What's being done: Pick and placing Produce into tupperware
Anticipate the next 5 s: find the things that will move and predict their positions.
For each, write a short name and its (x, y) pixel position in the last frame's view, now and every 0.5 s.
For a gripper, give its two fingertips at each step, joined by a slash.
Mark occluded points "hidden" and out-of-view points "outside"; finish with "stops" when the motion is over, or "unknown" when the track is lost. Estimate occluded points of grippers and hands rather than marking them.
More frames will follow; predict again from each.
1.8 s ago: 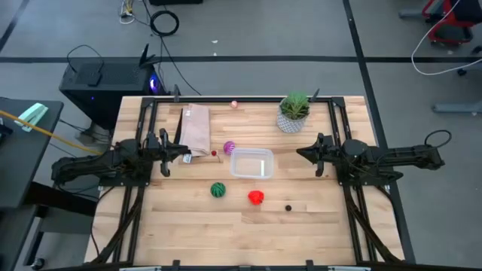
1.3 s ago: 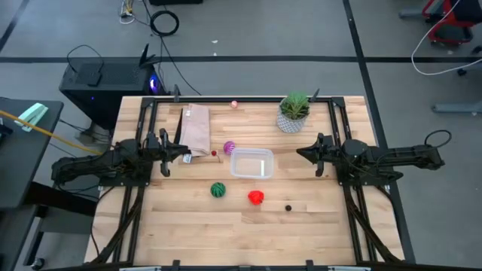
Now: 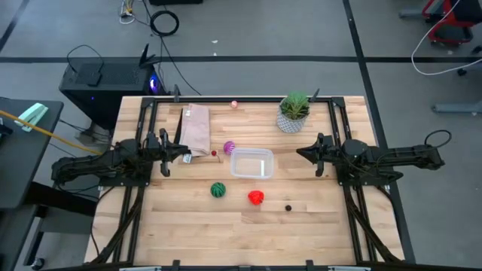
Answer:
robot's left gripper: (188, 147)/(188, 149) (188, 147)/(188, 149) (188, 147)/(188, 149) (188, 147)/(188, 149) (188, 147)/(188, 149) (188, 147)/(188, 148) (184, 143)/(184, 143) (153, 109)/(153, 110) (162, 108)/(162, 108) (179, 88)/(179, 88) (203, 102)/(204, 102)
robot's right gripper: (296, 150)/(296, 150) (296, 150)/(296, 150) (296, 150)/(296, 150) (296, 150)/(296, 150) (296, 150)/(296, 150) (296, 150)/(296, 149) (299, 140)/(299, 139) (320, 113)/(320, 113) (329, 104)/(328, 104) (336, 87)/(336, 87) (326, 98)/(326, 98)

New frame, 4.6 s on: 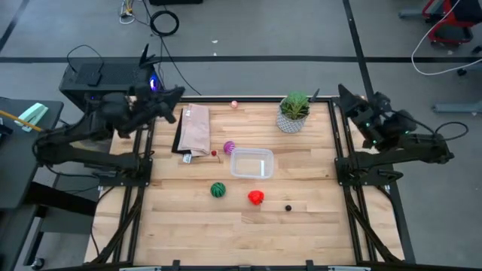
robot's left gripper: (186, 88)/(186, 88) (206, 105)/(207, 106) (218, 141)/(218, 141) (209, 164)/(209, 165) (217, 152)/(217, 155) (210, 146)/(209, 155) (216, 142)/(214, 153) (214, 143)/(212, 154) (214, 147)/(213, 158) (217, 150)/(216, 160) (217, 152)/(216, 158)
robot's right gripper: (337, 85)/(337, 85) (325, 101)/(326, 100) (314, 111)/(314, 110) (302, 122)/(302, 121) (302, 122)/(302, 121) (301, 123)/(301, 122) (296, 126)/(297, 125) (292, 128)/(292, 127) stops

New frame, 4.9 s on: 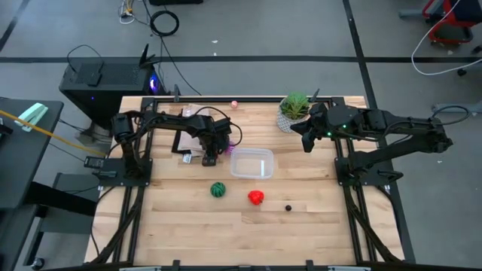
red cherry with stem: (215, 154) (215, 154) (215, 154) hidden hidden (251, 145) hidden hidden hidden hidden hidden
robot's left gripper: (217, 151)/(216, 159) (216, 153)/(215, 158) (213, 153)/(213, 158) (219, 141)/(218, 146) (244, 133)/(244, 139) (253, 145)/(253, 151) (254, 150)/(254, 155) (248, 152)/(248, 156) (241, 149)/(244, 154) stops

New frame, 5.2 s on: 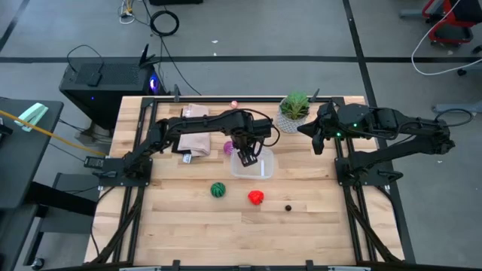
robot's left gripper: (242, 146)/(245, 153) (257, 114)/(260, 119) (284, 59)/(285, 64) (181, 33)/(181, 34) (201, 40)/(201, 41) (215, 79)/(215, 79) (222, 147)/(222, 147) (215, 169)/(215, 170) (214, 174)/(213, 182) (215, 177)/(212, 193) (220, 180)/(218, 199)
robot's right gripper: (297, 130)/(298, 129) (297, 130)/(298, 129) (298, 130)/(298, 129) (298, 130)/(298, 129) (298, 130)/(298, 129) (298, 130)/(298, 129) (297, 130)/(298, 129) (294, 132)/(294, 131) (292, 135)/(292, 134) (292, 140)/(293, 138) (291, 142)/(294, 137)

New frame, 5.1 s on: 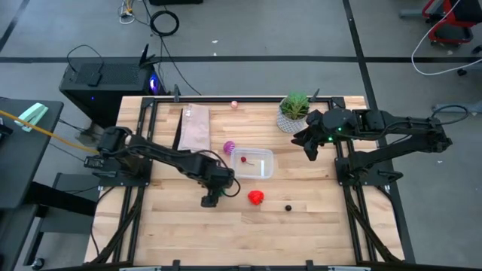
green toy watermelon: (218, 190) (218, 190) (218, 190) (218, 189) (222, 181) (240, 158) (244, 165) (245, 168) stops
robot's left gripper: (219, 180)/(217, 199) (219, 182)/(218, 201) (219, 183)/(218, 200) (218, 184)/(219, 199) (216, 181)/(218, 196) (237, 145)/(240, 160) (243, 153)/(244, 168) (243, 157)/(244, 171) (240, 156)/(241, 172) (229, 126)/(233, 141) (222, 105)/(234, 113)

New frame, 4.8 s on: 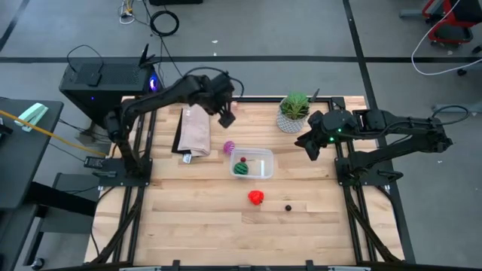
robot's left gripper: (219, 109)/(229, 119) (223, 99)/(235, 105) (231, 103)/(242, 108) (229, 78)/(240, 80) (227, 88)/(235, 90) (229, 92)/(236, 94) (231, 94)/(238, 94) (230, 102)/(238, 103) (228, 101)/(239, 101) (231, 102)/(240, 102) (230, 106)/(239, 107)

